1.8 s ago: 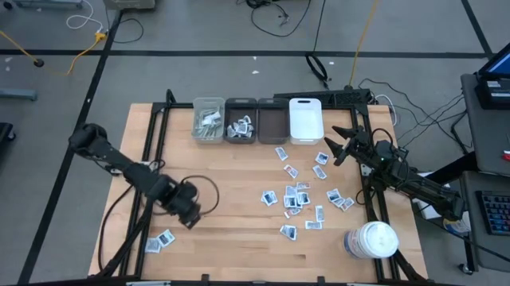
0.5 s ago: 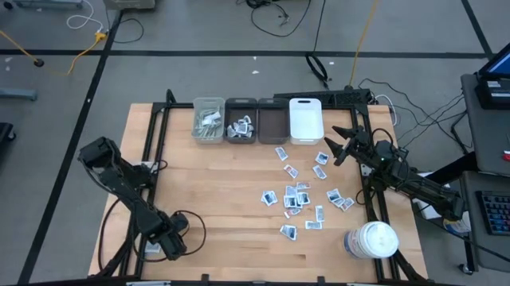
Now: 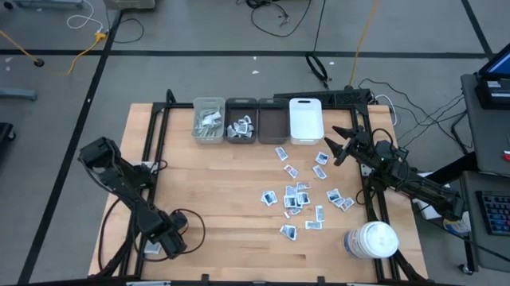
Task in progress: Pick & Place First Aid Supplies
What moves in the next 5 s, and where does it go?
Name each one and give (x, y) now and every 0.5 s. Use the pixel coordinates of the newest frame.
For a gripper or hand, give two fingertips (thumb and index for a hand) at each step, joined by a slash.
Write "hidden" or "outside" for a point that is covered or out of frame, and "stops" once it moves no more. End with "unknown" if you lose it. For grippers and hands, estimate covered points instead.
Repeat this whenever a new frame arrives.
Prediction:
robot's left gripper: (169, 240)/(170, 242) (168, 237)/(168, 238) (154, 220)/(154, 220) (170, 207)/(170, 207) (199, 173)/(199, 173) (224, 132)/(224, 132) (236, 121)/(236, 121) (237, 121)/(240, 124) (232, 117)/(241, 126) (238, 129)/(246, 137) (215, 178)/(221, 191)

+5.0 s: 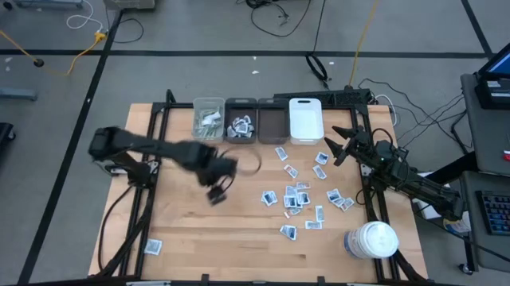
square pale blue packet: (153, 246) (153, 246) (153, 246) hidden hidden hidden hidden hidden hidden (197, 156) (201, 114)
robot's left gripper: (215, 178)/(221, 191) (180, 217)/(178, 233) (159, 228)/(156, 245) (158, 237)/(155, 254) (160, 239)/(157, 255) (158, 245)/(158, 246) (166, 238)/(166, 239) (167, 225)/(167, 226) (194, 193)/(194, 193) (196, 155)/(197, 155) (215, 123)/(216, 123)

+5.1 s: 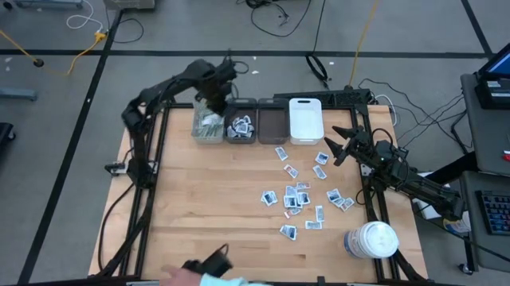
square pale blue packet: (202, 106) (223, 112) (234, 115) stops
human hand: (184, 270)/(162, 269) (205, 253)/(184, 250) (209, 248)/(188, 246) (199, 253)/(178, 254) outside outside outside outside outside outside outside
robot's left gripper: (220, 118)/(221, 118) (236, 109)/(237, 110) (235, 109)/(239, 112) (231, 98)/(242, 107) (213, 90)/(225, 103) (192, 116)/(201, 132) (192, 128)/(200, 143) stops
robot's right gripper: (326, 137)/(333, 128) (326, 137)/(333, 128) (326, 137)/(333, 128) (326, 137)/(333, 128) (326, 137)/(333, 128) (326, 137)/(333, 128) (326, 137)/(333, 128) (326, 137)/(333, 128) (326, 137)/(333, 128) (326, 137)/(333, 128) (333, 129)/(341, 120)

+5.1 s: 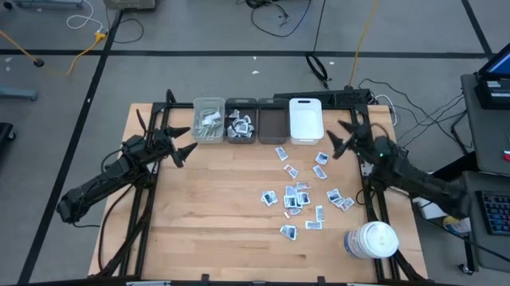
robot's right gripper: (333, 126)/(343, 117) (327, 126)/(339, 121) (320, 154)/(332, 152) (313, 175)/(326, 170) (310, 179)/(320, 173) (315, 177)/(315, 177) (319, 172)/(319, 172) (321, 162)/(321, 162) (298, 137)/(298, 137) (279, 122)/(279, 122) (272, 128)/(272, 128)

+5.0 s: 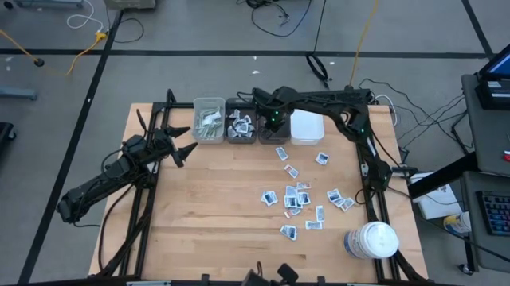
robot's right gripper: (272, 128)/(272, 128) (270, 130)/(274, 125) (277, 125)/(283, 120) (284, 148)/(289, 143) (302, 186)/(306, 180) (306, 182)/(310, 175) (303, 186)/(306, 179) (305, 187)/(306, 185) (310, 180)/(310, 180) (313, 173)/(313, 173) (305, 160)/(305, 160)

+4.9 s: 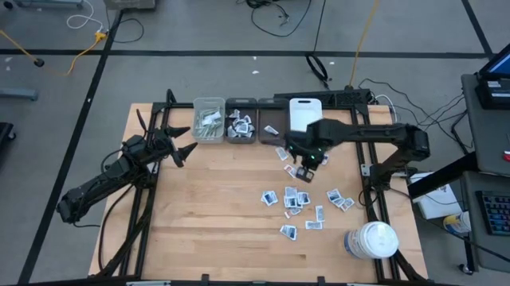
robot's right gripper: (308, 164)/(308, 164) (294, 137)/(294, 137) (287, 116)/(287, 116) (276, 124)/(276, 124) (272, 130)/(274, 126) (274, 129)/(278, 121) (284, 136)/(284, 127) (286, 152)/(283, 143) (324, 181)/(320, 172) (350, 192)/(346, 182) (353, 205)/(351, 196)

